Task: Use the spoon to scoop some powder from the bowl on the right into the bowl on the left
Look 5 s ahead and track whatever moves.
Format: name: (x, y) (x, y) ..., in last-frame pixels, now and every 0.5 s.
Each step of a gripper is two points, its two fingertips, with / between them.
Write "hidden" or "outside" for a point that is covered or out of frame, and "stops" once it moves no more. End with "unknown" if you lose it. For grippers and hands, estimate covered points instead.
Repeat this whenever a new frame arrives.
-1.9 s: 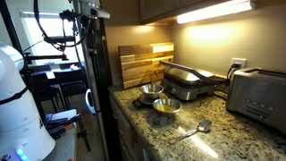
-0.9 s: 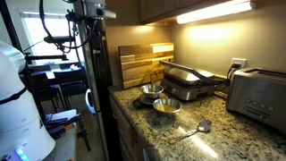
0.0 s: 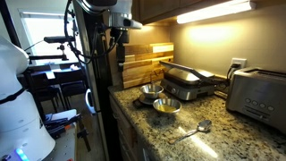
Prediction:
gripper: (122, 71)/(120, 67) (124, 74)/(122, 70) (143, 88)/(137, 82) (155, 98)/(146, 90) (156, 100)/(147, 92) (176, 113)/(162, 104) (194, 128)/(178, 117) (196, 128)/(179, 118) (204, 133)/(186, 123) (206, 138)/(189, 127) (204, 137)/(192, 128)

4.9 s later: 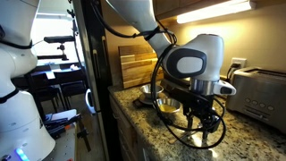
metal spoon: (193, 131) (191, 131) (190, 131) (188, 124) (186, 114) (176, 105) (168, 104) (168, 103) (168, 102) (171, 98) (177, 102)
gripper: (205, 138)/(191, 128) (200, 134)/(195, 131) (195, 132)/(194, 131) (192, 125)/(191, 124) (192, 114)/(190, 113) (179, 107)/(177, 107) (170, 106)/(169, 106) (170, 106)/(168, 106) (169, 107)/(168, 107) (172, 102)/(171, 102) (178, 106)/(177, 106)

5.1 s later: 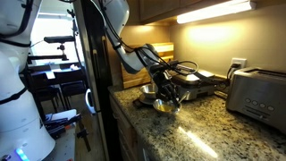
gripper: (178, 107)/(177, 107) (177, 109)/(176, 109) (178, 109)/(177, 109) (182, 106)/(181, 107) (182, 108)/(181, 109) (181, 109)/(180, 109) (180, 111)/(179, 111) (178, 112)/(177, 113) (176, 113)/(175, 114) (178, 107)/(177, 108) (179, 106)/(177, 106)

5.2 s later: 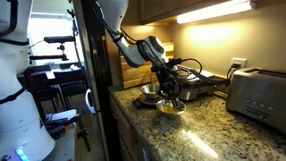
metal spoon: (175, 106) (173, 103) (171, 96) (169, 92) (164, 90) (163, 89) (163, 88) (163, 87) (161, 86) stops
gripper: (177, 107)/(176, 107) (174, 104)/(173, 104) (174, 98)/(172, 98) (170, 93)/(169, 93) (164, 89)/(163, 90) (162, 89)/(161, 89) (163, 87)/(162, 88) (163, 88)/(163, 89) (161, 86)/(161, 87) (160, 84)/(160, 85) (162, 83)/(161, 84)

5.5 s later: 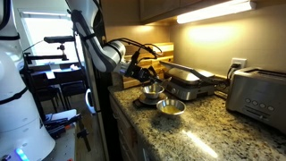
metal spoon: (160, 84) (161, 82) (161, 80) (161, 79) (160, 82) (161, 84) (161, 87) (160, 88) (164, 88) (168, 88) (171, 89)
gripper: (162, 82)/(161, 83) (163, 79)/(163, 80) (163, 76)/(163, 77) (162, 77)/(162, 78) (161, 82)/(160, 83) (161, 84)/(161, 85) (162, 86)/(161, 87) (161, 88)/(160, 88) (167, 86)/(166, 86) (170, 86)/(169, 87) (171, 88)/(170, 89)

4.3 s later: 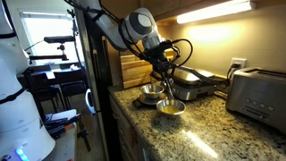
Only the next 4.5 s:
metal spoon: (168, 88) (169, 88) (176, 91) (189, 103) (197, 116) (201, 127) (203, 133) (201, 135) (198, 137) (198, 138)
gripper: (170, 86)/(169, 87) (170, 87)/(169, 88) (178, 90)/(177, 91) (193, 99)/(191, 99) (204, 111)/(203, 111) (209, 123)/(207, 123) (210, 130)/(209, 130) (208, 133)/(207, 132) (206, 135)/(205, 135) (210, 135)/(201, 130)

